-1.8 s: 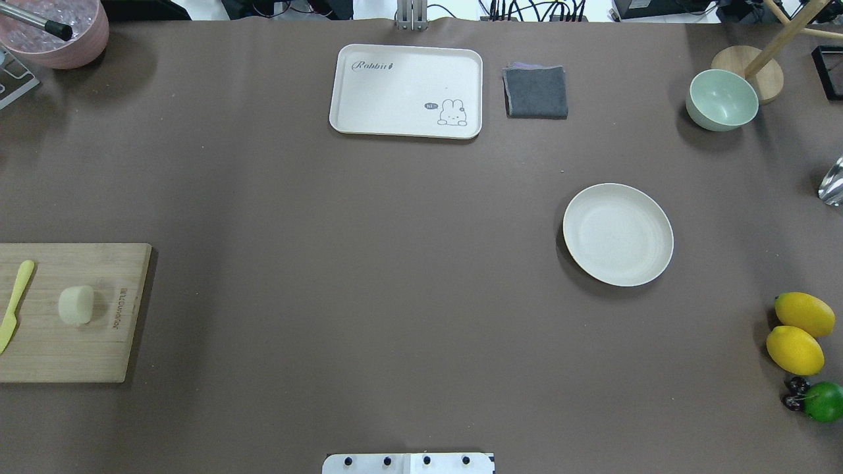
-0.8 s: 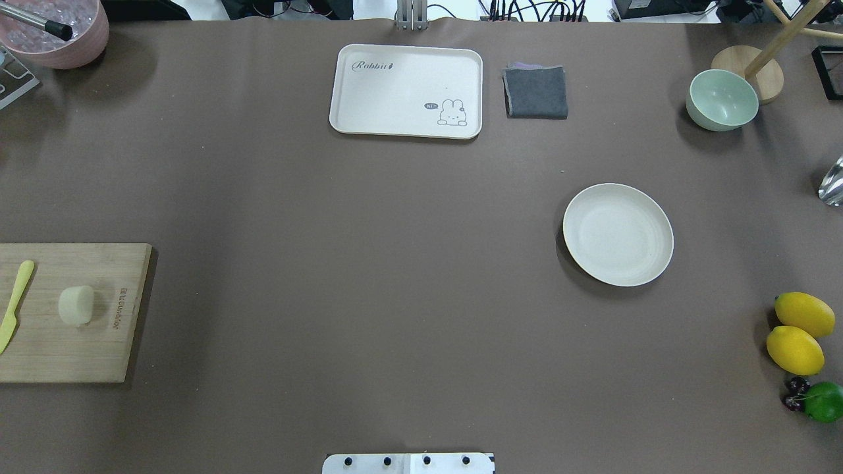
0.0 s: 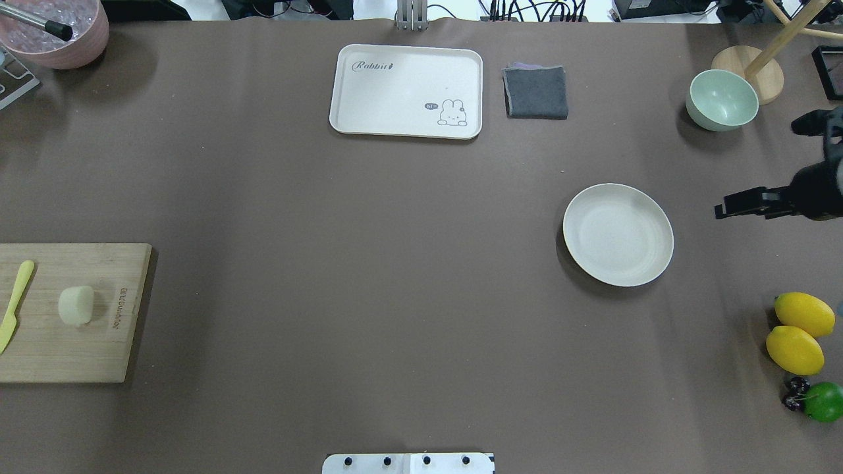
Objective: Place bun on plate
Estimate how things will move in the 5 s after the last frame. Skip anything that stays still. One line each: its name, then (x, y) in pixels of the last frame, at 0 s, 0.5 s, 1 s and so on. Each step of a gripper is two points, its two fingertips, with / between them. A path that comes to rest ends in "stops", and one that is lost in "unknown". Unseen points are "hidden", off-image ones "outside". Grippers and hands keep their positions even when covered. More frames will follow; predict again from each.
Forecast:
round white plate: (618, 234) (618, 234) (594, 237) (521, 245) (448, 253) (422, 269) (408, 286) stops
pale bun: (76, 305) (76, 305) (76, 305) (76, 305) (76, 305) (76, 305) (76, 305) (76, 305) (76, 305) (76, 305) (103, 292)
robot's left gripper: outside outside outside outside outside outside outside (13, 234)/(59, 233) (37, 273)/(82, 276) (58, 289)/(95, 293) (96, 284)/(103, 285)
robot's right gripper: (722, 212)/(770, 212) (647, 238)/(688, 241) (645, 248)/(674, 251) (614, 242)/(616, 243) (514, 256)/(516, 256) (456, 285)/(460, 286) (455, 256)/(494, 265) (564, 186)/(616, 193) (714, 136)/(770, 135) (810, 130)/outside outside

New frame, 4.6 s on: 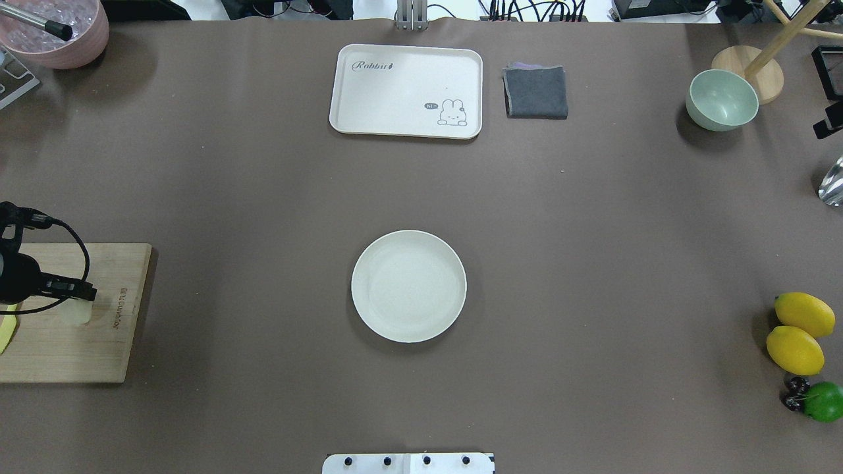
pale bun: (76, 305) (109, 289) (242, 274) (370, 267) (404, 261) stops
robot's left gripper: (64, 290)/(95, 294) (109, 279)/(114, 279) (247, 245)/(252, 244) (363, 254)/(369, 252) (370, 271)/(401, 263) (292, 235)/(343, 225) (77, 161)/(131, 166) outside outside outside outside
robot's right gripper: (822, 132)/outside outside outside outside outside outside outside outside stops

